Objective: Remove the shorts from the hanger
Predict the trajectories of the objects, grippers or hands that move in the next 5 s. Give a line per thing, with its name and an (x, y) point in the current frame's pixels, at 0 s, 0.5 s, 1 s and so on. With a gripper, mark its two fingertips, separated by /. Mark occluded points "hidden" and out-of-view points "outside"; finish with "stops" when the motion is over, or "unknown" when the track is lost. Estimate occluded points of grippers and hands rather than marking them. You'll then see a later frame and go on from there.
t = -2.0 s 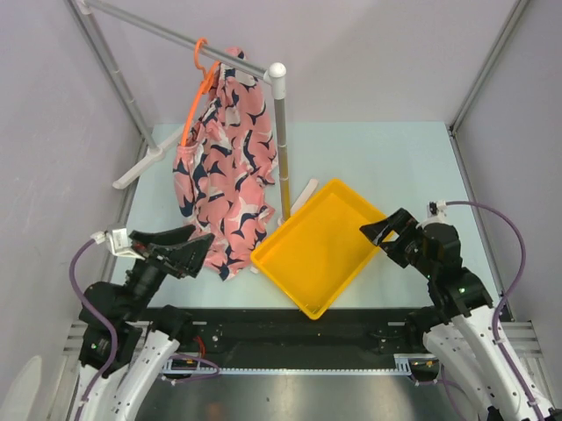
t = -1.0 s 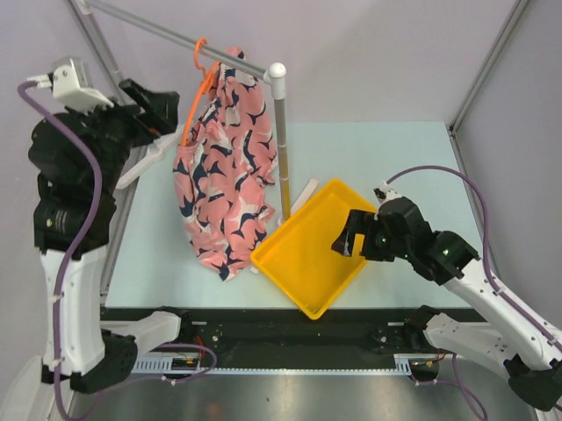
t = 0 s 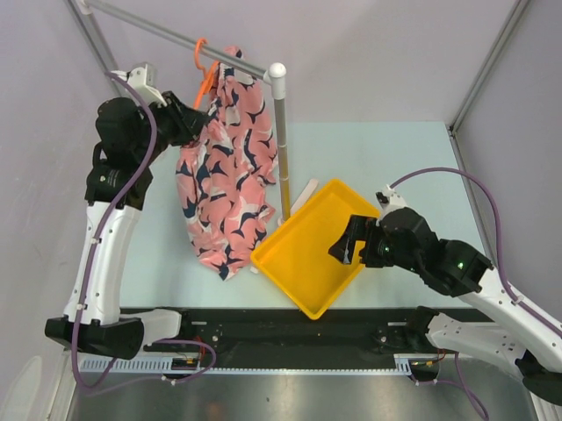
pink patterned shorts: (227, 175) (218, 167) (195, 191) (209, 231) (226, 216) (243, 208) (244, 207) (246, 205) (247, 202) (248, 201) (255, 197)
orange plastic hanger: (208, 91) (192, 77) (149, 123) (212, 150) (248, 144) (280, 146) (281, 147) (284, 147) (286, 146) (286, 144) (293, 134)
robot's left gripper: (200, 115)/(205, 114) (188, 91)/(188, 91) (151, 148)/(151, 148) (211, 160)/(211, 160) (245, 155)/(245, 155) (270, 150)/(270, 150) (272, 150)/(272, 150) (265, 151)/(273, 145) (216, 156)/(239, 154) (199, 199)/(223, 193) (206, 193)/(206, 193)
robot's right gripper: (331, 250)/(359, 252) (330, 250)/(359, 252) (319, 253)/(348, 253) (309, 242)/(338, 242) (331, 166)/(356, 175) (296, 136)/(314, 135) (277, 136)/(291, 132) (276, 135)/(276, 135) (278, 133)/(279, 132) (280, 130)/(281, 130) (298, 117)/(299, 117)

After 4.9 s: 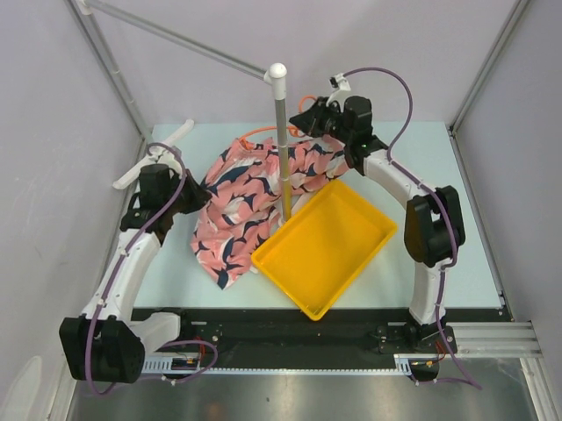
orange plastic hanger: (293, 136) (290, 120) (265, 138) (256, 161) (252, 167) (194, 138) (154, 92) (162, 72) (171, 75) (167, 81) (173, 85)
robot's left gripper: (209, 195)/(209, 195) (204, 193)/(204, 193) (187, 187)/(207, 180) (201, 172)/(222, 168) (227, 174)/(227, 174) (174, 153)/(175, 153) (135, 111)/(136, 111) (139, 93)/(140, 93) (147, 96)/(147, 96) (141, 107)/(157, 98) (156, 165)/(177, 151)
robot's right gripper: (293, 119)/(294, 119) (324, 107)/(324, 107) (265, 113)/(266, 113) (252, 139)/(252, 138) (242, 147)/(243, 146) (283, 127)/(297, 134) (305, 119)/(319, 128) (304, 124)/(319, 133) (302, 126)/(318, 134) (296, 137)/(317, 144) (306, 167)/(332, 170)

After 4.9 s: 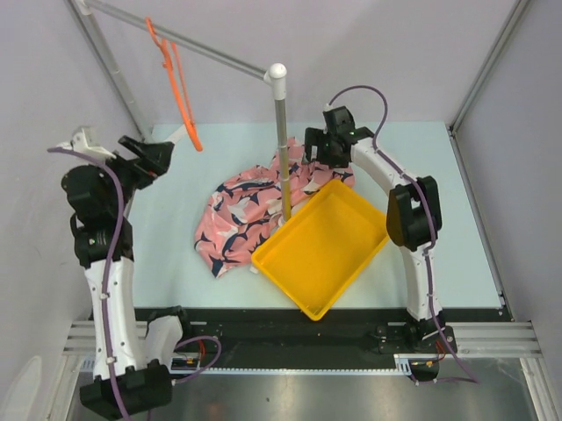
pink patterned shorts: (263, 203) (263, 202) (274, 192) (326, 147) (352, 150) (368, 182) (337, 221) (324, 242) (319, 255) stops
orange plastic hanger: (177, 84) (159, 86) (172, 78) (165, 77) (161, 81) (166, 84) (165, 87) (166, 86) (165, 83) (163, 80) (162, 78)
robot's left gripper: (149, 156)/(170, 143) (202, 226)/(219, 214) (223, 236)/(240, 230) (223, 243)/(239, 239) (224, 247)/(240, 246) stops
robot's right gripper: (304, 163)/(330, 166) (308, 182)/(333, 182) (317, 170)/(317, 170) (344, 103)/(344, 103) (370, 115)/(370, 115) (401, 144)/(401, 144) (320, 190)/(320, 190) (321, 231)/(321, 231) (320, 269)/(320, 269) (298, 260)/(326, 262) (285, 234)/(311, 230)

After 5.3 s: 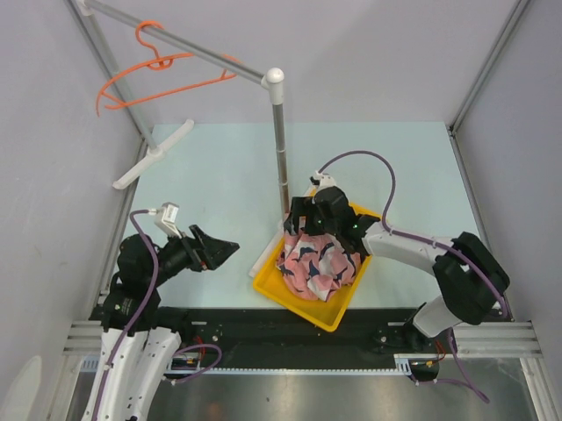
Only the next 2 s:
robot's left gripper: (220, 244)/(237, 244) (232, 247)/(246, 247) (249, 253)/(264, 255) (263, 262)/(278, 268) (266, 267)/(280, 275)
robot's right gripper: (285, 224)/(309, 222) (313, 229)/(313, 229) (315, 242)/(323, 243) (323, 241)/(348, 245) (341, 254)/(365, 263)

